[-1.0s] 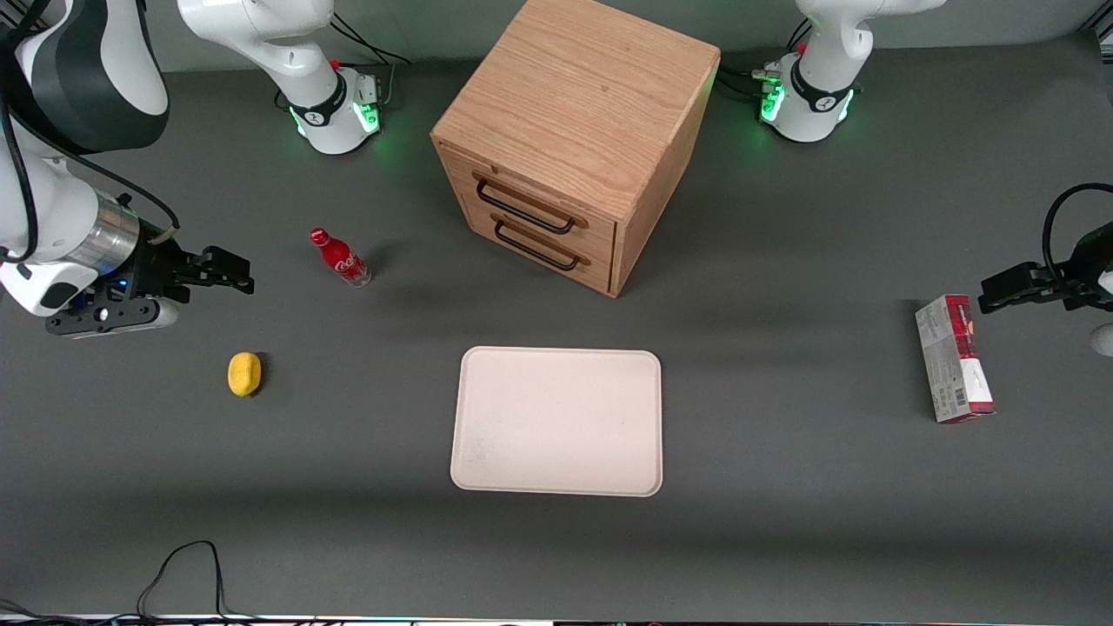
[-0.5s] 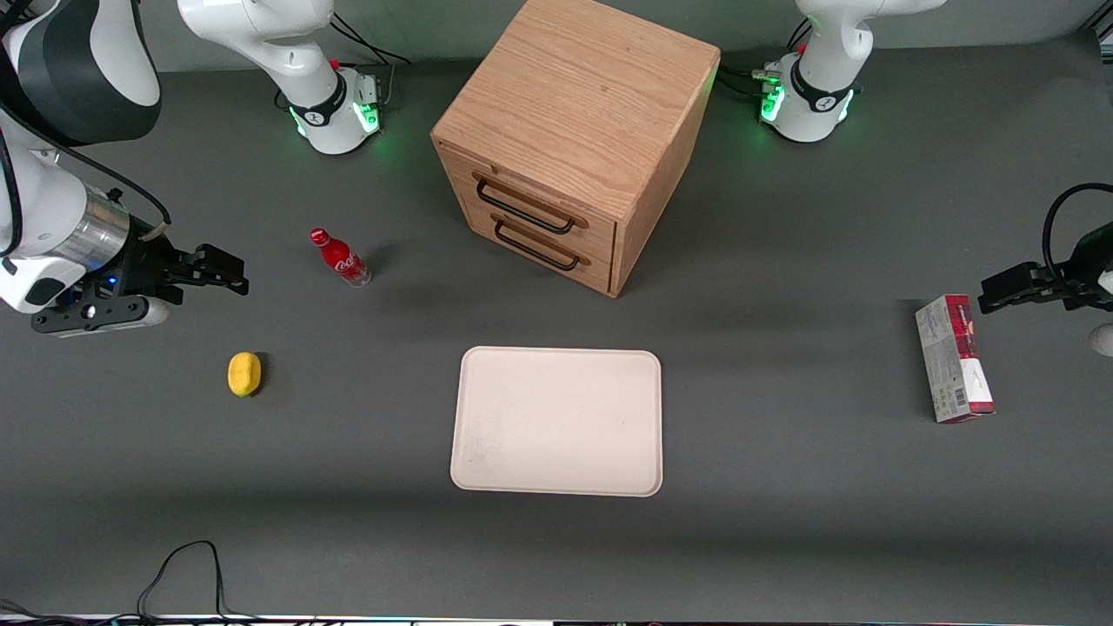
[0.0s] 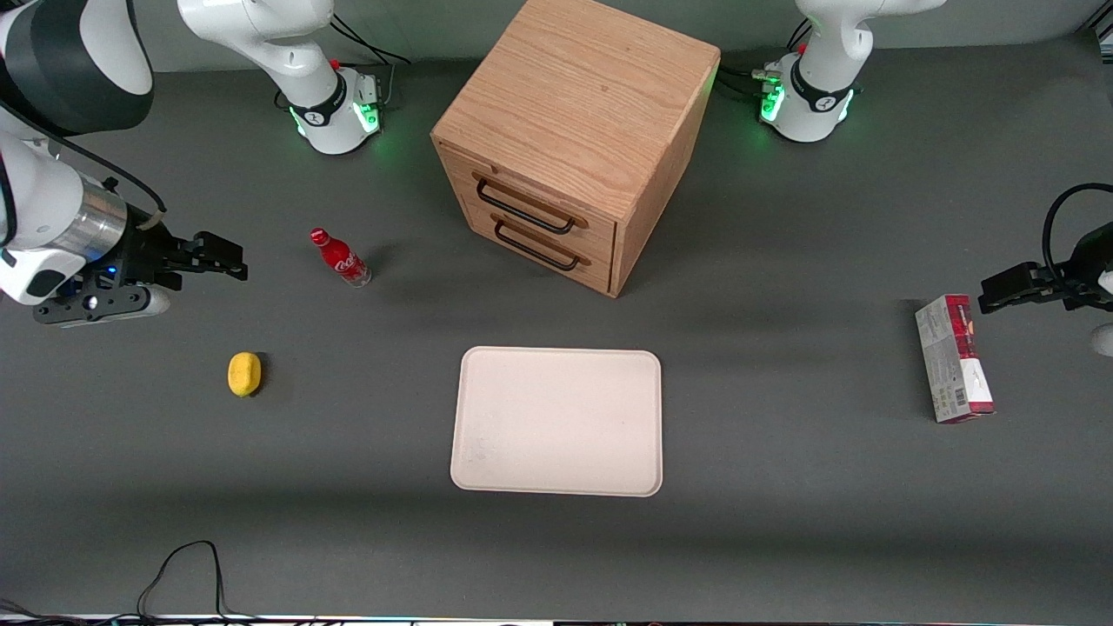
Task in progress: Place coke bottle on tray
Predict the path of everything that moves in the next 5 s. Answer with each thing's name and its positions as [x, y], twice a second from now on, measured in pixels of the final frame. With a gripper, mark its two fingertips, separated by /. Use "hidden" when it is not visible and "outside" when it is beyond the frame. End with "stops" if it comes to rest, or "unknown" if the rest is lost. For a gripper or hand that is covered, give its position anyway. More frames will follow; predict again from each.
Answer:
red coke bottle: [343, 259] [343, 259] [343, 259] [343, 259] [343, 259] [343, 259] [343, 259] [339, 259] [321, 259] [303, 259] [275, 266]
gripper: [184, 285]/[244, 275] [163, 243]/[225, 233] [187, 185]/[248, 171] [224, 214]/[280, 203] [273, 238]/[322, 229] [296, 246]/[342, 236] [299, 246]/[344, 236] [308, 246]/[342, 239] [319, 246]/[334, 242] [306, 247]/[322, 244] [224, 242]/[245, 237]

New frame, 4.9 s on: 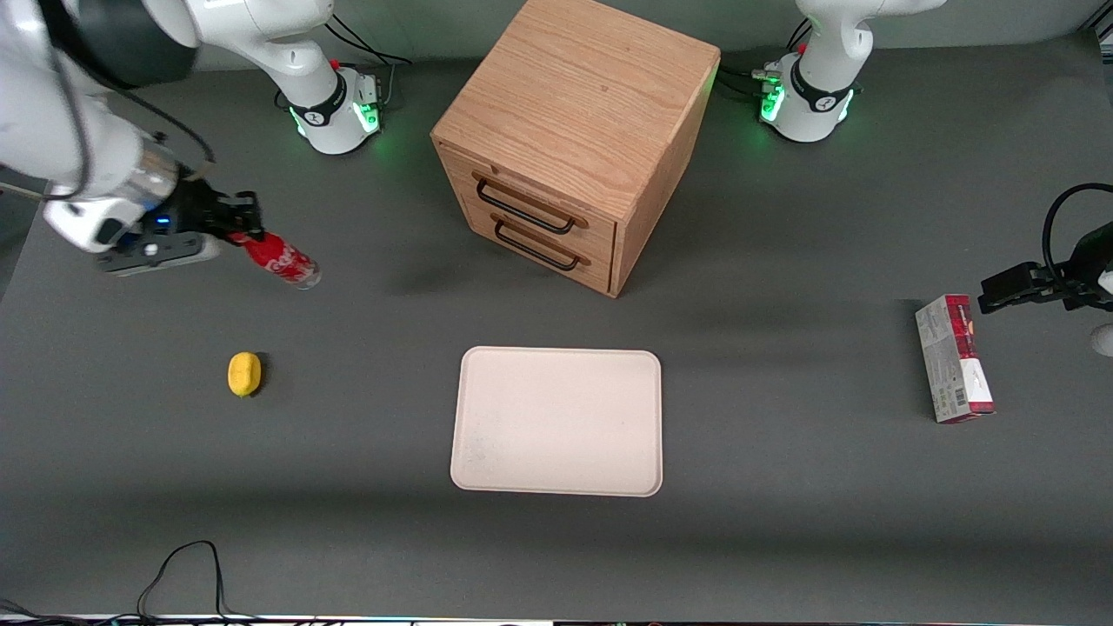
red coke bottle: [278, 259] [265, 290] [389, 390] [461, 438] [470, 447] stops
gripper: [243, 241]/[263, 237] [213, 270]/[235, 267] [358, 376]/[378, 378] [437, 428]/[455, 430] [444, 432]/[462, 434] [445, 433]/[464, 435] [427, 436]/[472, 440] [421, 435]/[474, 439] [353, 410]/[410, 411] [212, 305]/[270, 297] [189, 255]/[248, 244]

